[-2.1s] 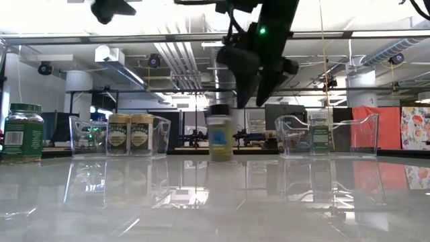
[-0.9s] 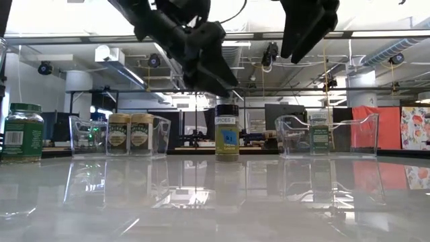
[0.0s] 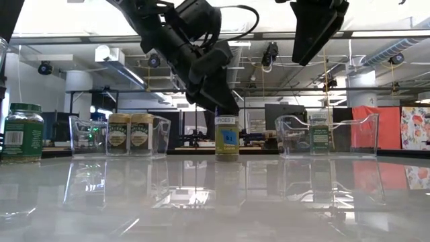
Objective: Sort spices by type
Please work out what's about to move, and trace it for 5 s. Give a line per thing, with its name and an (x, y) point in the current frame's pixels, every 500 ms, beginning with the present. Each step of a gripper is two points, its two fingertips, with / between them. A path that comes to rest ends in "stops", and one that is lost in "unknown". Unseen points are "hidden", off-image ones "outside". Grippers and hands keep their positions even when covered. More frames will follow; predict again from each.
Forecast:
black-capped spice jar with yellow and blue label: (227, 133) (226, 133) (204, 62) (143, 9) hidden hidden hidden hidden hidden hidden hidden
robot's left gripper: (229, 116)/(237, 111) (228, 117)/(232, 114) (210, 53)/(209, 40) outside outside outside outside outside outside outside outside
robot's right gripper: (296, 60)/(303, 64) (296, 60)/(303, 64) (305, 58)/(308, 63) (258, 24)/(267, 40) outside outside outside outside outside outside outside

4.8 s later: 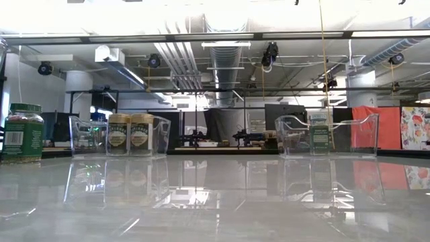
robot's left gripper: outside outside outside outside outside outside (18, 50)/outside (50, 95)/(22, 91) (54, 106)/(24, 104) (47, 114)/(15, 112) (39, 119)/(12, 116)

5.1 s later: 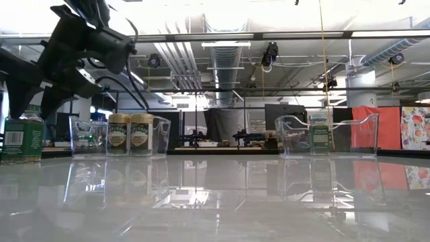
green-capped spice jar with green label: (23, 134) (37, 122) (90, 78) (144, 86) (153, 112) (149, 127) (153, 131) (157, 132) (159, 132) (164, 132) (176, 132)
robot's left gripper: (38, 120)/(12, 118) (37, 113)/(22, 109) (89, 64)/(69, 61) (146, 69)/(127, 74) (162, 95)/(141, 100) (155, 114)/(132, 119) (161, 114)/(130, 120) (177, 98)/(150, 111) (138, 79)/(127, 80) (130, 121)/(133, 125) (159, 117)/(166, 119)

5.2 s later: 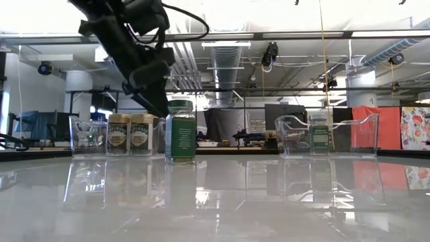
green-capped spice jar with green label: (181, 132) (198, 132) (216, 132) (237, 132) (249, 132) (249, 132) (249, 132) (250, 131) (252, 131) (253, 99) (305, 60)
robot's left gripper: (162, 116)/(169, 117) (161, 125)/(164, 125) (198, 132)/(205, 134) (217, 125)/(223, 127) (177, 111)/(187, 107) (145, 112)/(156, 100) (106, 124)/(119, 110) (112, 136)/(122, 124) (114, 135)/(124, 123) (143, 134)/(158, 123) (167, 128)/(181, 118)
robot's right gripper: outside outside outside/(304, 0) (303, 4)/(307, 18) (309, 17)/(284, 39) (276, 55)/(246, 67) (269, 91)/(234, 96) (271, 110)/(236, 112) (267, 122)/(243, 123) (263, 91)/(251, 95) (309, 55)/(303, 57)

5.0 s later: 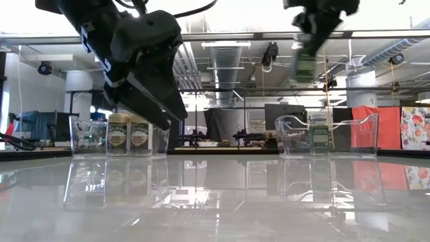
green-capped spice jar with green label: (305, 60) (335, 85) (336, 102) (338, 118) (339, 134) (338, 135) stops
robot's left gripper: (167, 128)/(181, 118) (166, 128)/(180, 118) (156, 134)/(172, 120) (156, 134)/(172, 121) (155, 135)/(172, 122) (156, 134)/(175, 121) (157, 134)/(176, 121) (162, 132)/(180, 121) (166, 130)/(183, 120) (168, 129)/(185, 118) (167, 127)/(184, 116)
robot's right gripper: (309, 55)/(303, 57) (341, 82)/(334, 80) (347, 108)/(342, 106) (345, 124)/(342, 123) (344, 130)/(339, 129) (340, 130)/(336, 129) (341, 130)/(335, 129) (339, 118)/(332, 118) (353, 93)/(349, 98) (363, 104)/(376, 107) (365, 116)/(376, 117)

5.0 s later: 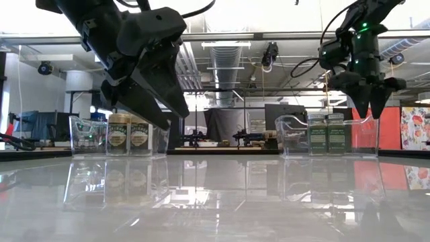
robot's left gripper: (167, 127)/(184, 116) (167, 127)/(183, 115) (171, 118)/(182, 108) (166, 63)/(158, 64) (182, 35)/(182, 26) (149, 28)/(145, 9) (122, 52)/(115, 34) (108, 45)/(91, 29) (101, 62)/(75, 45) stops
robot's right gripper: (365, 116)/(376, 117) (361, 116)/(373, 115) (320, 69)/(326, 75) (305, 65)/(305, 70) (311, 99)/(309, 100) (326, 43)/(322, 47) (339, 22)/(334, 28) (345, 15)/(340, 19) (355, 28)/(349, 34) (354, 43)/(349, 47) (354, 45)/(348, 51)

